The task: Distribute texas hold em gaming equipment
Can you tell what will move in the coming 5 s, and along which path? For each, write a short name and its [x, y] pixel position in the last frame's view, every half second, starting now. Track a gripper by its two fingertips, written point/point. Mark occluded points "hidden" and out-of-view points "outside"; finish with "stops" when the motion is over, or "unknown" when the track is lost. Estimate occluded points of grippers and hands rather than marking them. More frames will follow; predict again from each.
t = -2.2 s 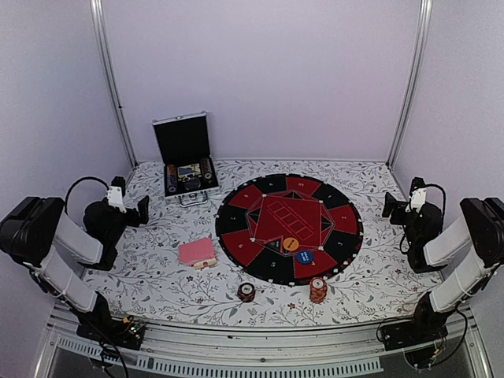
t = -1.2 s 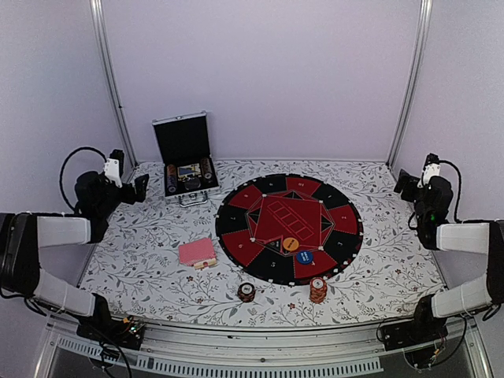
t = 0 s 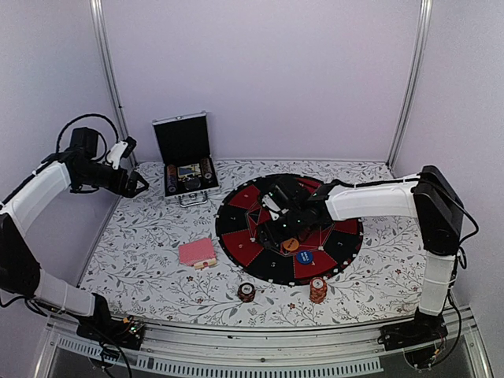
black triangular all-in marker: [274, 244] [274, 244] hidden hidden hidden [251, 254] stops
robot's right gripper: [259, 240]/[281, 230] [262, 245]/[280, 236] [267, 251]/[286, 242] [264, 250]/[280, 242] [254, 255]/[265, 249] [243, 261]/[261, 252] [257, 251]/[286, 242] [278, 263]/[306, 256] [279, 264]/[303, 258] [282, 246]/[303, 242] [284, 253]/[301, 248]

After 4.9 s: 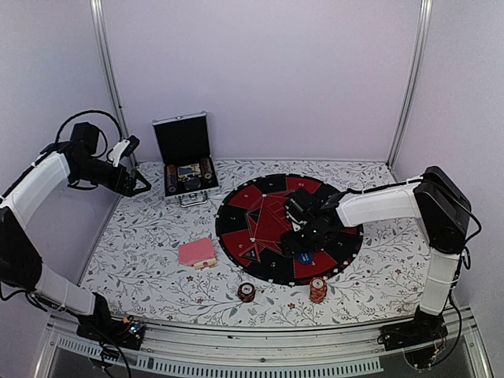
robot's right gripper: [282, 253]/[302, 248] [283, 245]/[296, 242] [287, 222]/[298, 220] [288, 204]/[297, 203] [287, 197]/[296, 196] [288, 201]/[303, 200] [287, 240]/[302, 237] [295, 253]/[306, 250] [295, 255]/[307, 252] [293, 257]/[302, 254] [291, 258]/[302, 253]

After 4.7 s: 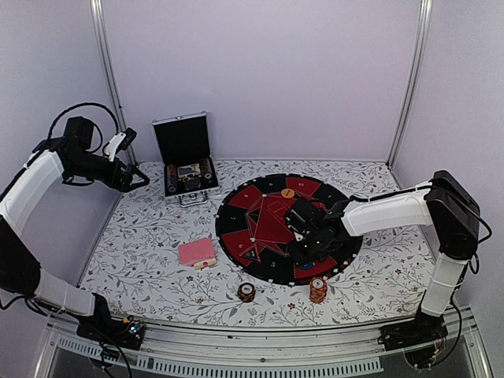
robot's right gripper: [292, 260]/[302, 256] [289, 257]/[300, 253] [293, 260]/[302, 257] [294, 262]/[313, 256] [297, 258]/[327, 248] [302, 279]/[330, 267] [301, 285]/[325, 275] [306, 288]/[325, 280] [307, 290]/[324, 282] [310, 289]/[323, 284] [314, 283]/[327, 278]

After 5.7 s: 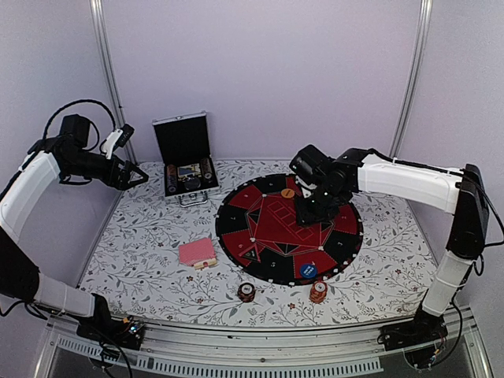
robot's right gripper: [299, 222]/[312, 219] [302, 193]/[313, 191] [304, 196]/[314, 195] [301, 194]/[318, 192] [301, 185]/[324, 182] [297, 256]/[328, 246] [299, 284]/[327, 274] [305, 293]/[330, 282] [307, 294]/[326, 286] [309, 294]/[325, 287] [311, 293]/[325, 288]

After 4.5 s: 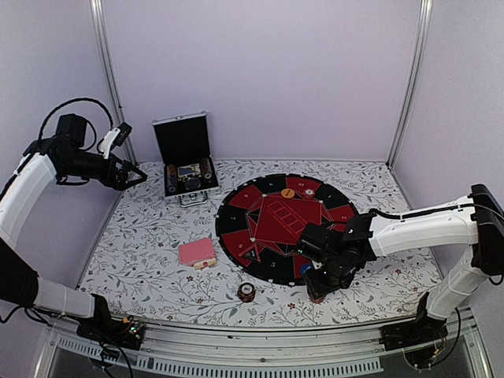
robot's right gripper: [309, 294]/[325, 287] [311, 293]/[326, 288] [313, 288]/[326, 283] [278, 258]/[292, 252] [231, 230]/[243, 226] [235, 235]/[246, 231] [234, 238]/[251, 231] [232, 219]/[252, 212] [280, 234]/[305, 227] [302, 265]/[332, 257] [307, 288]/[334, 279]

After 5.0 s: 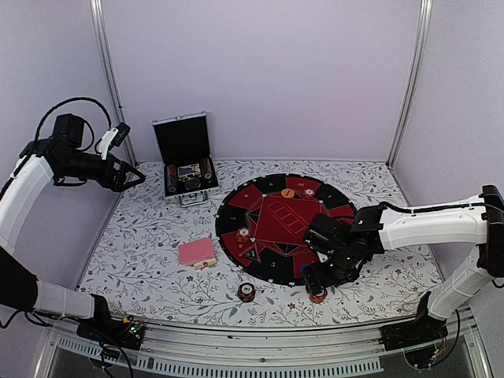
small stack of red poker chips: [318, 294] [318, 294] [318, 294] hidden hidden hidden hidden hidden [331, 259] stops
robot's right gripper: [307, 290]/[334, 281] [305, 297]/[328, 289] [306, 297]/[325, 290] [310, 298]/[324, 292] [313, 297]/[325, 293] [310, 286]/[323, 282] [323, 255]/[335, 253] [324, 261]/[337, 259] [311, 241]/[336, 236] [245, 255]/[274, 242] [236, 285]/[261, 268]

